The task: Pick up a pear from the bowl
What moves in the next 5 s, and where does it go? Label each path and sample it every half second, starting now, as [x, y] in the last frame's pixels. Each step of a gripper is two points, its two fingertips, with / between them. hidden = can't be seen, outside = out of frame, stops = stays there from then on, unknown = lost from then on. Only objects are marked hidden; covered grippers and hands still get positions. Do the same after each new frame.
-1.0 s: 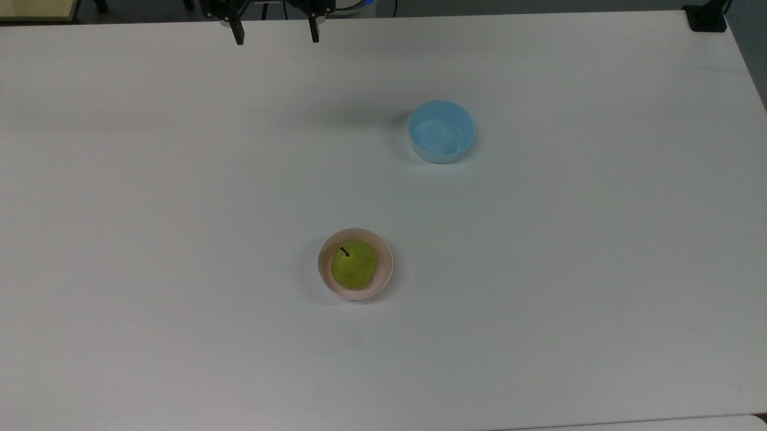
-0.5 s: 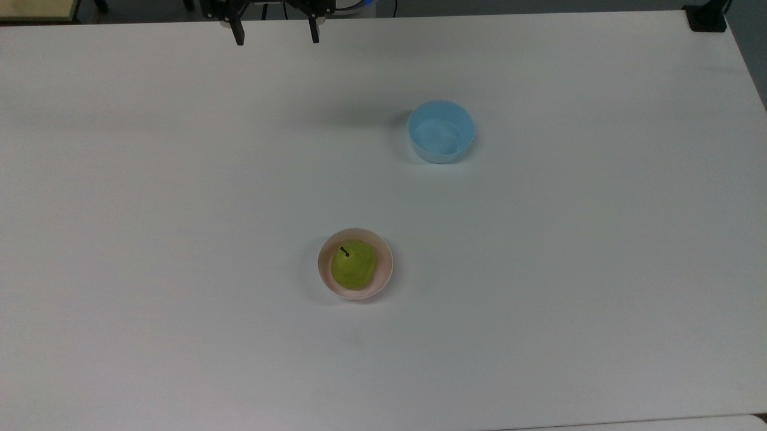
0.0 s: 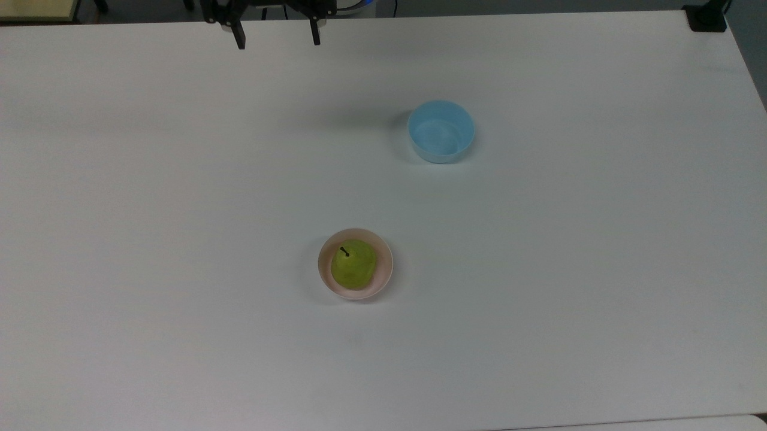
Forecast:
green pear: [355, 263] [355, 263] [355, 263] [355, 263] [354, 264] [352, 266] [350, 261] [329, 218] [274, 190] [177, 196] [126, 228]
gripper: [246, 46]/[314, 42] [294, 143]/[360, 133] [322, 239]/[382, 231] [318, 259]/[374, 252] [332, 268]/[373, 263] [335, 270]/[371, 265] [332, 265]/[369, 260] [310, 218]/[352, 216] [253, 188]/[297, 188] [148, 195]/[194, 195] [99, 230]/[142, 231]

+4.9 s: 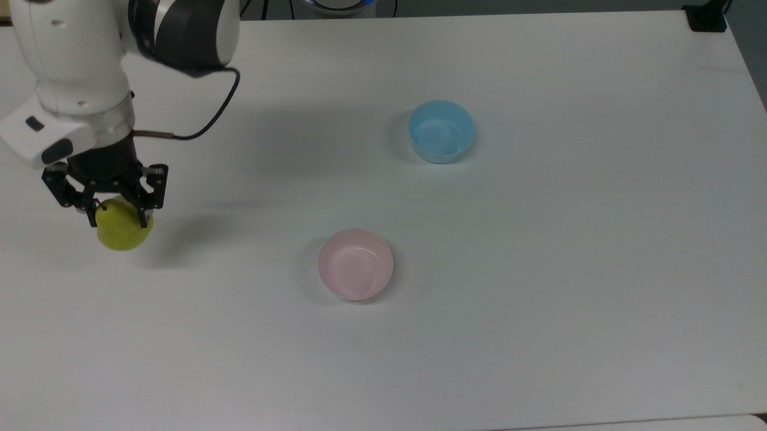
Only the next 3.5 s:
green pear: [125, 223] [128, 240] [134, 255] stops
gripper: [98, 222]/[142, 223] [104, 240]/[144, 240] [111, 255]/[150, 255] [108, 255]/[156, 255] [87, 250]/[148, 252] [82, 203]/[149, 205] [163, 80]/[238, 81] [272, 38]/[342, 34]

